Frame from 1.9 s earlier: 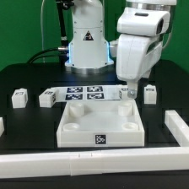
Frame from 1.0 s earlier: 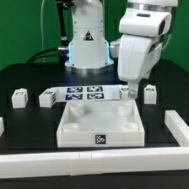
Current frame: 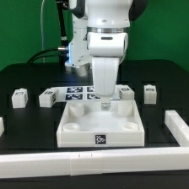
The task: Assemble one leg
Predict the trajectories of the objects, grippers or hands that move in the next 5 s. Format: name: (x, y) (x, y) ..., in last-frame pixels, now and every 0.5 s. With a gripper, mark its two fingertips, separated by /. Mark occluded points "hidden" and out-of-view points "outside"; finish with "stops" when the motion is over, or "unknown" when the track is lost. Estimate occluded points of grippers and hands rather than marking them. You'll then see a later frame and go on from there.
white square tabletop: (101, 123) (101, 123) (101, 123) (100, 123) (103, 124) (118, 127) (133, 130) (136, 131) stops
gripper: (106, 108)/(107, 98) (101, 114)/(101, 103) (101, 113)/(102, 105) (102, 110)/(102, 109) (102, 110)/(102, 109) (119, 116)/(119, 115) (128, 117)/(127, 116) (129, 121)/(126, 112) (129, 123)/(125, 111) (128, 117)/(125, 105) (126, 107)/(126, 97)

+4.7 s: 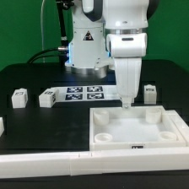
gripper: (127, 108)/(125, 98) (125, 107)/(128, 97) (118, 103)/(138, 96) (131, 99)/(159, 95) (137, 97)/(164, 95) (134, 90)/(160, 89) (133, 88)/(159, 87) (141, 88)/(166, 88) (141, 92)/(165, 91) (142, 93)/(162, 92) (147, 93)/(158, 93)

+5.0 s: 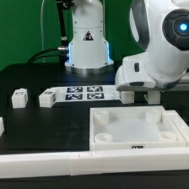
white table leg with tags: (154, 94) (154, 91) (154, 88) (157, 84) (163, 78) (164, 80) (167, 82) (169, 83) (171, 85) (177, 92) (180, 98)
gripper: (147, 93)/(158, 93) (147, 93)/(158, 92) (145, 80)/(157, 79) (149, 85)/(161, 84) (157, 76)/(170, 75) (157, 79)/(169, 77) (156, 78)/(169, 76) (162, 79)/(175, 76) (162, 84)/(176, 82) (165, 90)/(179, 87) (172, 99)/(187, 96)

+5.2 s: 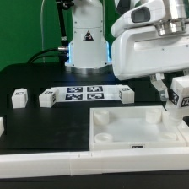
white table leg with tags: (181, 100) (177, 103) (174, 107) (171, 111) (171, 115) (171, 117) stops
gripper: (172, 99)/(186, 96) (164, 104)/(179, 101) (160, 108)/(175, 105) (161, 110)/(176, 107) (161, 116)/(176, 114) (156, 118)/(179, 114) (151, 119)/(184, 113) (151, 113)/(185, 108) (153, 108)/(187, 103) (155, 112)/outside (157, 113)/(187, 103)

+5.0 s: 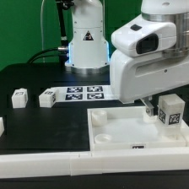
white table leg with tags: (170, 117) (172, 116) (171, 116) (169, 117) (168, 116) (167, 116) (167, 116) (167, 116) (169, 116) (171, 116) (171, 116)
gripper: (157, 113)/(187, 103) (163, 111)/(179, 106) (163, 109)/(180, 106) (163, 109)/(180, 111) (173, 106)/(185, 112) (169, 103)/outside (157, 109)/outside (153, 115)/outside (158, 114)/(185, 109) (162, 114)/(179, 111) (165, 111)/(181, 115)

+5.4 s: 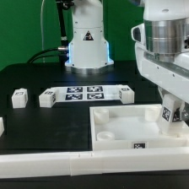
white table leg with tags: (172, 116) (169, 116) (169, 116) (170, 116) (172, 116) (170, 116) (168, 117) stops
gripper: (172, 110)/(182, 116) (168, 107)/(187, 120) (159, 111)/outside (156, 116)/outside (162, 116)/(181, 114) (160, 116)/(177, 116) (163, 115)/(176, 119) (167, 114)/(176, 120) (156, 113)/(187, 121) (154, 117)/outside (161, 118)/(182, 115)

